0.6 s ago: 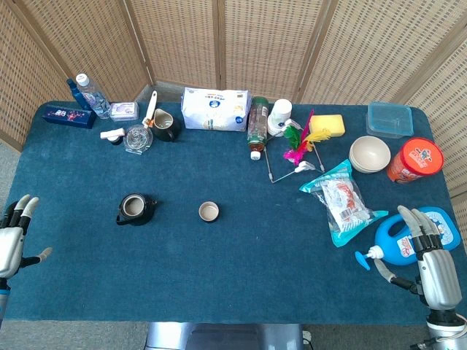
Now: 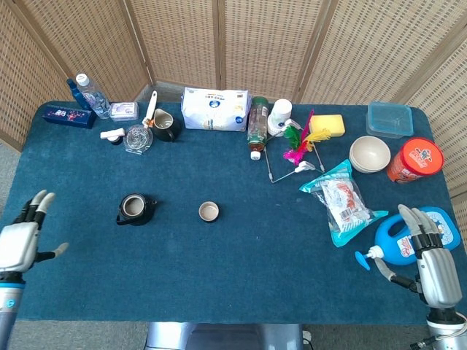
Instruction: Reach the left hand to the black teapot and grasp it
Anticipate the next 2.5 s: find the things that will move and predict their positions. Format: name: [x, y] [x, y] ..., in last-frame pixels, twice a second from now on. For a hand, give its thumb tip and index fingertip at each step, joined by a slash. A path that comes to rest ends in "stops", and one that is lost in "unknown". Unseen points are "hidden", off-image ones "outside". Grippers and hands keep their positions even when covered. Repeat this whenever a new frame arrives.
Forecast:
left hand: [67, 244]/[54, 194] [110, 237]/[106, 188] [139, 231]/[141, 183] [138, 226]/[138, 185] [131, 221]/[132, 193] [126, 218]/[128, 194]
right hand: [377, 259]/[400, 206] [395, 254]/[418, 204] [401, 254]/[428, 203] [400, 254]/[428, 203] [398, 255]/[425, 203] [398, 256]/[423, 204]

